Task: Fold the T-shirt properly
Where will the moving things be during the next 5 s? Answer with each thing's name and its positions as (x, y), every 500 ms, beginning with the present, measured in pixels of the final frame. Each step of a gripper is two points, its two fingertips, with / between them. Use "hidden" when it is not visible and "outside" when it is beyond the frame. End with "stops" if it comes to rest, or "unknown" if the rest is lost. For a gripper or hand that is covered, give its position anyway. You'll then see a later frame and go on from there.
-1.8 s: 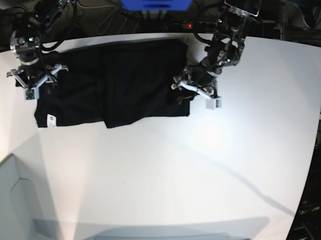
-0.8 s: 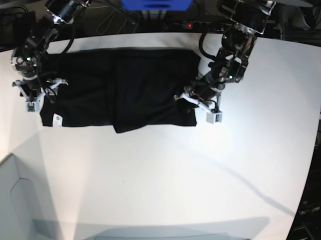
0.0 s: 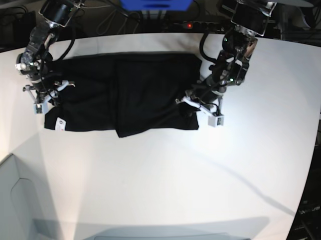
black T-shirt with sun print: (125, 93) (124, 93) (131, 92) (138, 92) (151, 93) (163, 93) (169, 94) (177, 93) stops
robot's left gripper: (185, 116)/(184, 116) (185, 116)/(184, 116) (199, 119)/(183, 122) (201, 113)/(187, 117) (201, 115)/(186, 119) (207, 108)/(192, 113) (227, 97)/(217, 103) (219, 102)/(219, 102) (221, 98)/(221, 98) (242, 90)/(234, 95) (272, 90)/(266, 98)
robot's right gripper: (64, 98)/(62, 99) (55, 109)/(53, 109) (56, 110)/(54, 110) (93, 117)/(91, 118) (175, 108)/(173, 110) (186, 102)/(184, 104) (187, 110)/(186, 111) (219, 91)/(218, 93) (211, 104)/(209, 107) (210, 103)/(209, 105) (223, 88)/(216, 104)

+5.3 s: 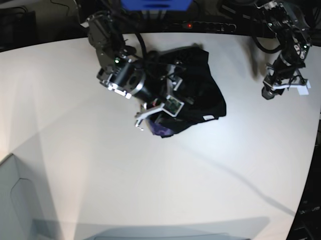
black T-shirt with sun print: (179, 91) (179, 91) (179, 91) (180, 89) (182, 88) (182, 88) (179, 89) (169, 95) (157, 105) (155, 108) (153, 110)
robot's left gripper: (273, 90)/(268, 98) (273, 93)/(268, 101) (273, 93)/(268, 101) (274, 93)/(269, 101) (283, 97)/(278, 105) (309, 79)/(307, 88) (308, 78)/(306, 88) (309, 78)/(306, 88) (308, 78)/(305, 88) stops
robot's right gripper: (190, 101)/(181, 116) (188, 94)/(179, 109) (196, 89)/(195, 90) (218, 52)/(214, 67) (193, 76)/(185, 94) (163, 106)/(151, 119) (160, 112)/(152, 120) (142, 122)/(135, 128) (141, 134)/(125, 145) (146, 137)/(130, 146) (135, 145)/(132, 146)

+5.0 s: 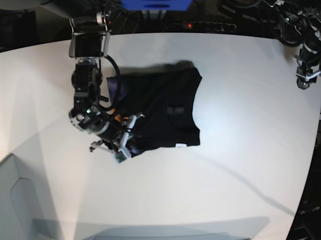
black T-shirt with sun print: (153, 110) (151, 111) (151, 111) (150, 111) (146, 111) (139, 108) (126, 104) (118, 100) stops
robot's left gripper: (306, 77)/(303, 87) (290, 91)/(288, 100) (218, 108)/(207, 118) (187, 109)/(173, 118) (167, 111)/(164, 112) (162, 114)/(159, 112) (141, 125)/(139, 122) (119, 132)/(121, 119) (118, 166)/(117, 134) (215, 189)/(189, 166) (289, 139)/(259, 133)
robot's right gripper: (135, 145)/(132, 146) (133, 141)/(122, 149) (112, 142)/(96, 150) (101, 130)/(85, 137) (99, 129)/(83, 136) (86, 133)/(70, 139) (57, 115)/(41, 117) (48, 100)/(33, 99) (49, 102)/(33, 100) (84, 103)/(68, 106) (103, 88)/(100, 89)

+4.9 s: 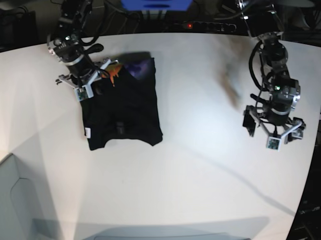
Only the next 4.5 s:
robot's left gripper: (283, 142)/(254, 135) (291, 128)/(262, 122) (287, 114)/(259, 107) (299, 94)/(271, 92) (300, 71)/(274, 74) (285, 57)/(280, 58) (268, 16)/(268, 16) (237, 1)/(237, 1) (218, 7)/(218, 7) (196, 15)/(196, 15)
robot's right gripper: (102, 93)/(99, 94) (102, 78)/(99, 79) (139, 72)/(136, 73) (133, 74)/(130, 75) (93, 82)/(90, 83) (70, 84)/(68, 84) (63, 26)/(60, 26) (80, 2)/(79, 2) (100, 8)/(99, 7) (108, 14)/(107, 14)

